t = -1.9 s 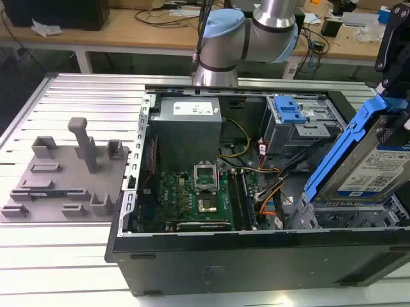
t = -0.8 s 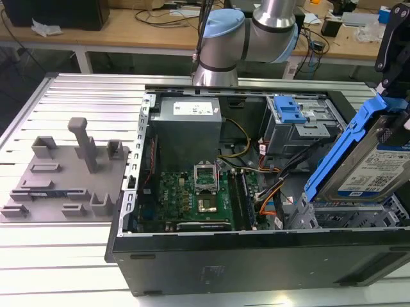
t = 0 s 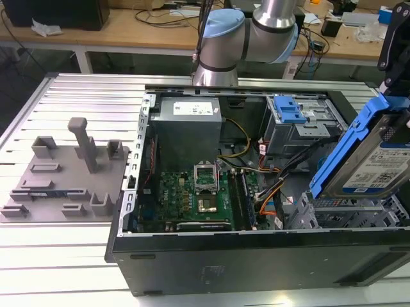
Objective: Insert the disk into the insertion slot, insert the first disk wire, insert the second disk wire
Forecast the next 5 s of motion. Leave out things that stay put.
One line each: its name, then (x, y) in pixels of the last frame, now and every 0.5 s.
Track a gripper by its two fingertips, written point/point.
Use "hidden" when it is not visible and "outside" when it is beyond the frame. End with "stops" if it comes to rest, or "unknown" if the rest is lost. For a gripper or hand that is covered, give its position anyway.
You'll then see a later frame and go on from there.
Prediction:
gripper: (381, 119)/(395, 138) (383, 120)/(397, 139) (383, 120)/(397, 138) (382, 118)/(396, 136) (381, 116)/(395, 134) (379, 114)/(393, 132) (377, 115)/(390, 132) (376, 116)/(389, 132) (375, 118)/(388, 135) (374, 119)/(387, 136) (372, 122)/(385, 139)

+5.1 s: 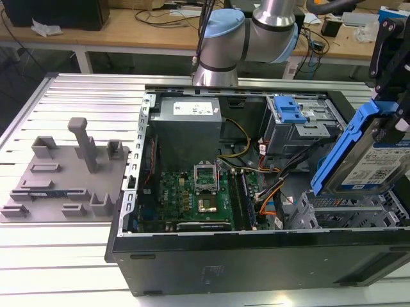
hard disk in blue caddy: (381, 150) (381, 152) (380, 153) (379, 153) (379, 155) (378, 156) (377, 157) (376, 159) (375, 161) (373, 165) (371, 168)
gripper: (372, 122)/(385, 139) (371, 124)/(384, 141) (370, 125)/(383, 142) (370, 126)/(382, 143) (369, 127)/(382, 144) (369, 128)/(381, 145) (368, 130)/(380, 147) (368, 132)/(380, 149) (367, 135)/(378, 152) (364, 139)/(376, 156) (361, 143)/(373, 160)

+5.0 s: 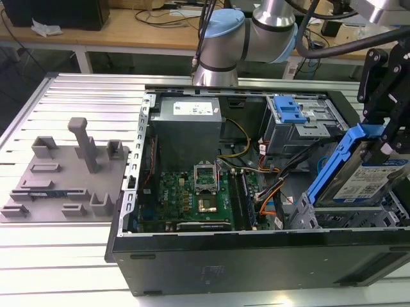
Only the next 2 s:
hard disk in blue caddy: (371, 168) (368, 171) (364, 178) (354, 190) (337, 210)
gripper: (361, 143)/(373, 160) (359, 147)/(370, 164) (356, 154)/(366, 171) (353, 161)/(363, 179) (351, 158)/(366, 184)

